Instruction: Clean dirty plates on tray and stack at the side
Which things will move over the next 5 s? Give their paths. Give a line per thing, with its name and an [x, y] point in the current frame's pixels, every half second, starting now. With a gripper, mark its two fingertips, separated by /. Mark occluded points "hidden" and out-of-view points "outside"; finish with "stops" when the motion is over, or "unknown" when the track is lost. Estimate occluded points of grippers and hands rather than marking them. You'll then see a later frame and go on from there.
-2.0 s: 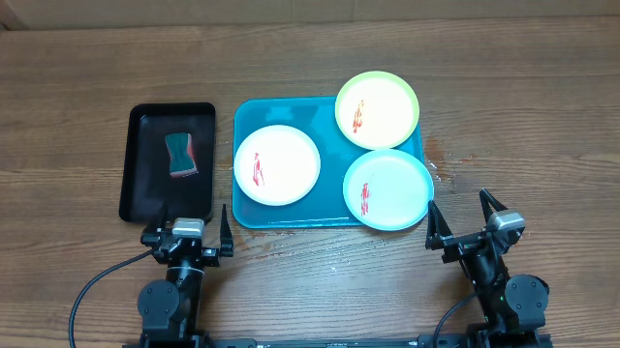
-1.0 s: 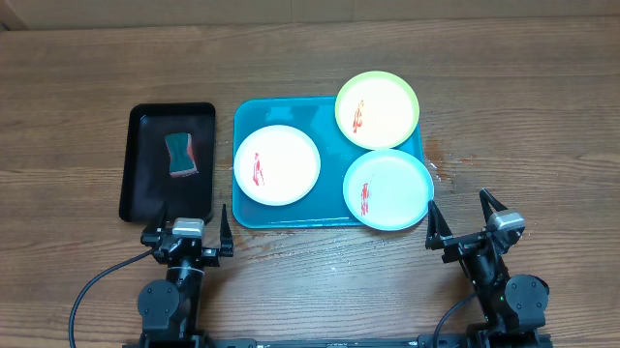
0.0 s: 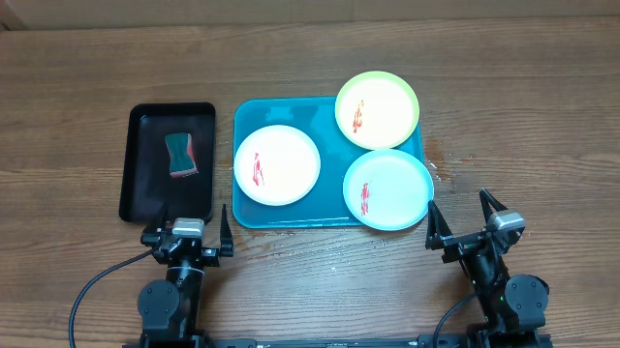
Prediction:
robot's left gripper: [168, 203]/[222, 206] [168, 203]/[222, 206] [175, 209]/[228, 213] [174, 182]/[229, 185] [184, 148]/[236, 144] [190, 152]/[234, 142] [142, 148]/[193, 135] [141, 148]/[192, 134] [149, 146]/[192, 135] [154, 156]/[182, 150] [173, 159]/[189, 155]
robot's right gripper: [430, 204]/[480, 193] [432, 203]/[482, 192] [427, 204]/[477, 188] [430, 170]/[483, 155] [413, 139]/[461, 138] [376, 129]/[408, 131] [324, 158]/[343, 156] [320, 167]/[328, 165] stops

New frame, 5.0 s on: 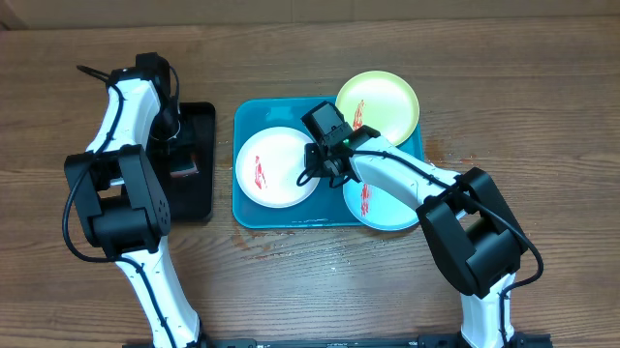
green and pink sponge: [181, 155] [180, 156] [199, 142] [251, 141] [259, 164] [260, 174] [279, 177] [284, 161] [260, 174] [277, 177] [288, 158]
robot's left gripper: [173, 159]/[189, 155] [181, 157]/[182, 157] [186, 134]/[186, 134] [253, 139]/[254, 139] [258, 159]/[259, 159] [259, 172]/[259, 172] [279, 178]/[279, 178] [283, 154]/[283, 154] [246, 174]/[247, 174] [280, 177]/[281, 177] [282, 150]/[283, 150]

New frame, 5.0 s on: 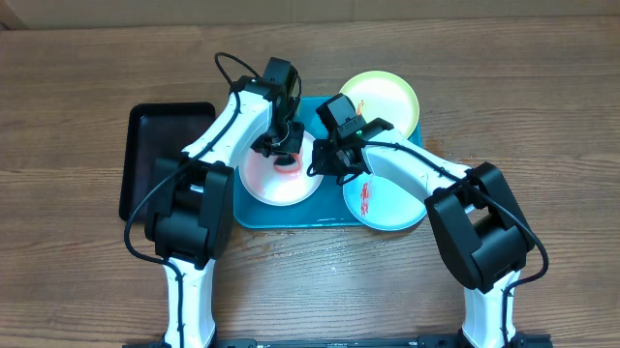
green and pink sponge: [288, 158] [264, 154] [296, 169] [281, 158] [269, 152] [271, 170] [268, 159] [273, 153] [283, 162] [294, 171] [288, 161]
robot's left gripper: [282, 150]/[283, 150] [261, 150]/[261, 150] [297, 168]/[298, 168] [259, 169]/[259, 169] [283, 147]/[283, 147] [288, 180]/[288, 180] [254, 153]/[254, 153] [299, 145]/[300, 145] [266, 152]/[266, 152] [283, 178]/[283, 178] [295, 152]/[295, 152]

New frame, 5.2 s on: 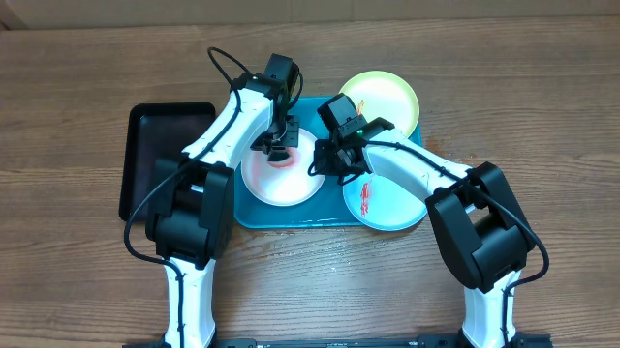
white plate: [284, 166] [285, 169] [291, 168] [306, 163] [299, 146] [302, 133] [303, 123] [298, 156] [307, 150] [376, 143] [460, 139]
green and pink sponge: [281, 152] [240, 113] [230, 103] [229, 101] [229, 101] [229, 101] [229, 101] [229, 101] [228, 103] [233, 103] [241, 103]
robot's left gripper: [274, 146]/[275, 146] [235, 104]/[235, 104] [228, 96]/[229, 96] [226, 93]/[226, 93] [226, 94]/[226, 93] [226, 94]/[226, 94] [226, 94]/[226, 94] [226, 94]/[226, 94] [226, 95]/[226, 95] [228, 96]/[228, 96] [238, 95]/[238, 95]
robot's right gripper: [328, 166]/[329, 166] [329, 171]/[329, 171] [335, 163]/[335, 163] [350, 158]/[350, 158] [338, 150]/[338, 150] [338, 137]/[338, 137] [338, 134]/[339, 134] [334, 166]/[334, 166] [349, 153]/[349, 153] [463, 123]/[463, 123] [515, 161]/[515, 161]

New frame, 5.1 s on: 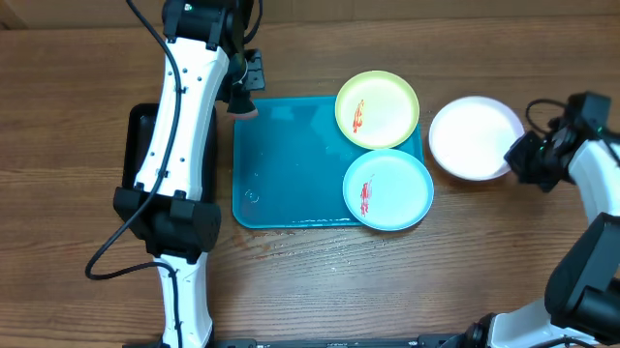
white plate: [477, 138] [471, 153] stops
light blue plate: [388, 189] [388, 189] [388, 189] [388, 189] [376, 189] [346, 186] [316, 184] [298, 181] [298, 176] [299, 171] [299, 169]
green and pink sponge: [242, 102] [253, 104] [254, 104] [253, 105] [253, 107] [253, 107] [253, 108] [254, 111] [257, 119] [260, 127] [266, 145]
robot's left gripper: [241, 94]/[241, 94] [251, 95]/[252, 95] [251, 95]/[252, 95] [251, 96]/[251, 96] [251, 97]/[251, 97] [250, 98]/[251, 98] [250, 98]/[251, 98] [250, 99]/[250, 99] [256, 115]/[256, 115] [259, 119]/[259, 119] [273, 142]/[274, 142]
robot's right gripper: [512, 166]/[512, 166] [502, 174]/[516, 185] [460, 167]/[477, 177] [426, 184]/[441, 186] [431, 186]/[435, 186] [421, 192]/[421, 192] [354, 177]/[355, 177] [340, 181]/[349, 182] [337, 188]/[341, 189] [340, 178]/[340, 178] [344, 173]/[344, 173]

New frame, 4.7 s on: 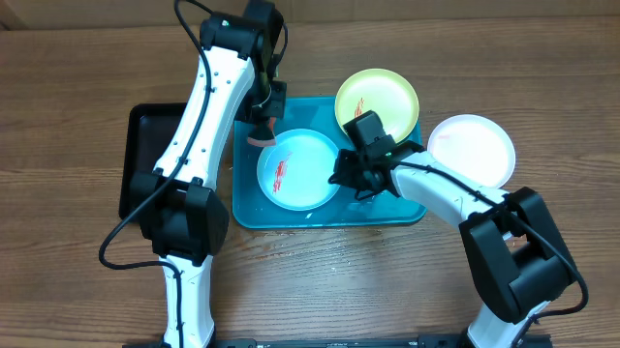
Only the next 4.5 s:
green and pink sponge: [262, 130] [269, 154] [275, 171] [288, 169] [293, 165] [277, 171] [294, 181] [287, 180] [277, 164] [290, 164]
robot's left gripper: [263, 124]/[264, 124] [279, 151]/[280, 151] [275, 168]/[276, 168] [296, 169]/[297, 170] [295, 157]/[295, 157] [269, 171]/[269, 171] [299, 181]/[300, 181] [281, 175]/[281, 175] [277, 153]/[277, 153] [303, 168]/[303, 168]

